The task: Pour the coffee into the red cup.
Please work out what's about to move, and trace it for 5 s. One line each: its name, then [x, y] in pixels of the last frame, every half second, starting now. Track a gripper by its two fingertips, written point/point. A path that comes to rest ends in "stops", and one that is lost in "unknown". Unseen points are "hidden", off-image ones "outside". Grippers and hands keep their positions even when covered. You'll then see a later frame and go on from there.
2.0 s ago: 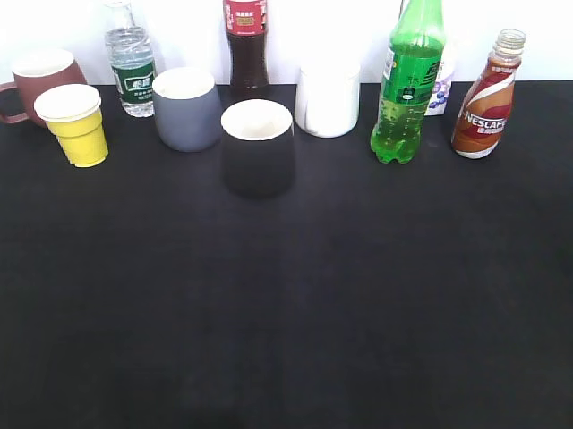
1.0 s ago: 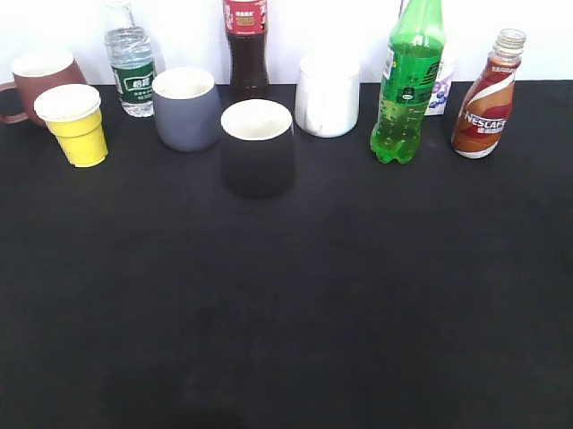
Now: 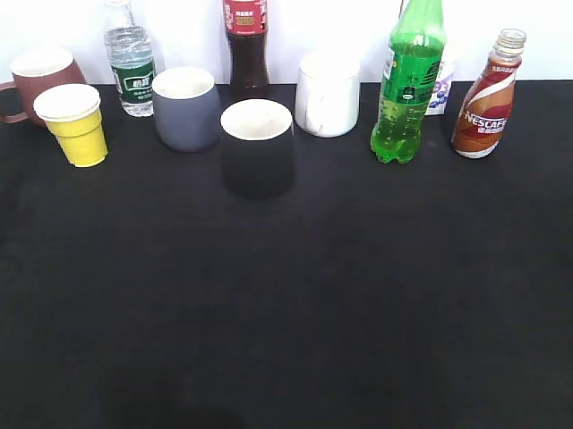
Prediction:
red mug: [46, 89] [46, 89] [45, 89] [44, 88] [42, 87] [19, 48] [26, 37] [86, 82] [112, 101] [112, 100] [111, 96]
robot's left gripper: outside outside outside/[8, 114] outside/[12, 103] [5, 98]/[10, 97] outside outside [61, 85]/[68, 86] [63, 87]/[70, 88] [63, 86]/[70, 88] [62, 81]/[69, 83]
robot's right gripper: outside outside outside outside outside outside outside outside [557, 120]/outside [477, 131]/[532, 129] [454, 120]/[499, 118]

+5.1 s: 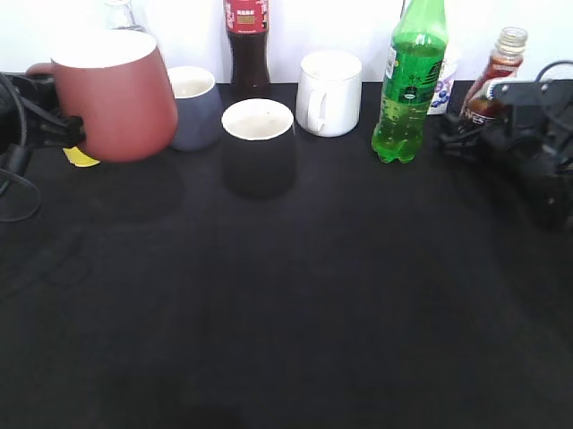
red mug: [111, 96] [114, 96] [210, 161] [213, 170] [209, 172] [211, 174] [213, 175] stops
Nescafe coffee bottle: [489, 97] [508, 85] [472, 109] [347, 57] [303, 46] [299, 50] [297, 54] [295, 57] stops
robot's left gripper: [62, 81]/[69, 82] [62, 81]/[69, 82] [177, 131]/[183, 133] [179, 138]/[185, 141] [168, 134]/[173, 137] [178, 128]/[183, 131] [179, 132]/[185, 136] stops
robot's right gripper: [452, 124]/[494, 122] [456, 120]/[495, 116] [441, 150]/[487, 135] [298, 90]/[335, 57] [285, 75]/[307, 24] [283, 76]/[294, 21] [297, 65]/[302, 11] [303, 60]/[308, 6] stops

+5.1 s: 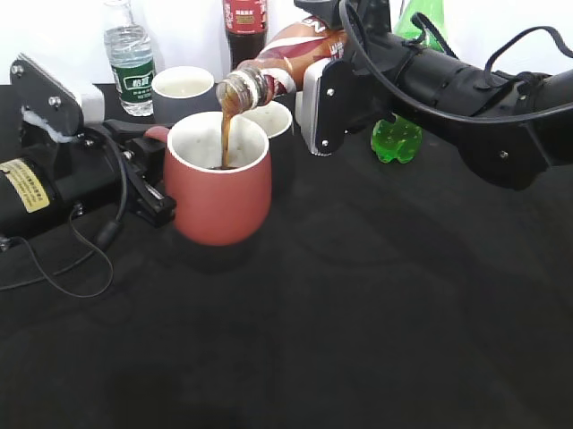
red mug: [215, 178] [215, 178] [215, 178] [215, 179] [215, 179] [215, 179] [195, 160] [154, 122] [113, 84] [20, 27] [19, 43]
Nescafe coffee bottle: [295, 58] [295, 58] [295, 58] [295, 58] [294, 59] [294, 59] [300, 52] [310, 37] [321, 22] stops
robot's left gripper: [180, 134]/[185, 137] [180, 134]/[185, 138] [180, 134]/[185, 138] [180, 134]/[185, 138] [180, 134]/[185, 138] [180, 135]/[185, 138] [180, 134]/[185, 137] [179, 127]/[185, 131] [84, 67]/[91, 68] outside outside
robot's right gripper: [304, 59]/[307, 5] [304, 59]/[307, 5] [304, 58]/[307, 5] [305, 58]/[306, 5] [305, 58]/[306, 5] [305, 58]/[306, 5] [297, 63]/[301, 9] [279, 56]/[315, 20] [276, 49]/[315, 29] stops

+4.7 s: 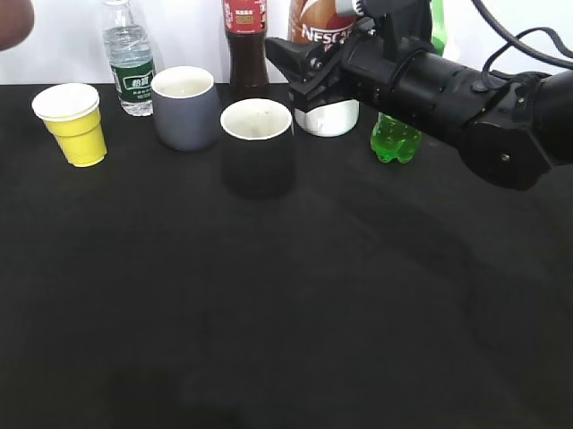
red mug: [2, 11] [28, 61] [40, 86] [44, 92] stops
Nescafe coffee bottle: [322, 20] [321, 21] [322, 24] [322, 25] [324, 22] [397, 41] [490, 51] [543, 54] [490, 72] [479, 82] [476, 85]
robot's left gripper: outside outside [6, 89]/[11, 89] outside/[17, 96] outside outside outside outside outside outside outside
robot's right gripper: [276, 50]/[314, 30] [275, 51]/[314, 31] [276, 55]/[315, 35] [276, 55]/[315, 35] [276, 55]/[315, 35] [333, 72]/[377, 53] [483, 83]/[541, 76] [498, 83]/[544, 81] [450, 112]/[485, 107] [449, 108]/[489, 103] [482, 105]/[528, 100]

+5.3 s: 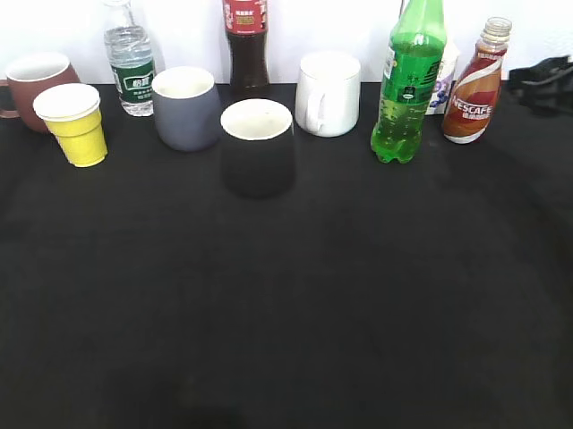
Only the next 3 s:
robot's right gripper: [519, 81]/[558, 77] [560, 80]/outside outside outside stops

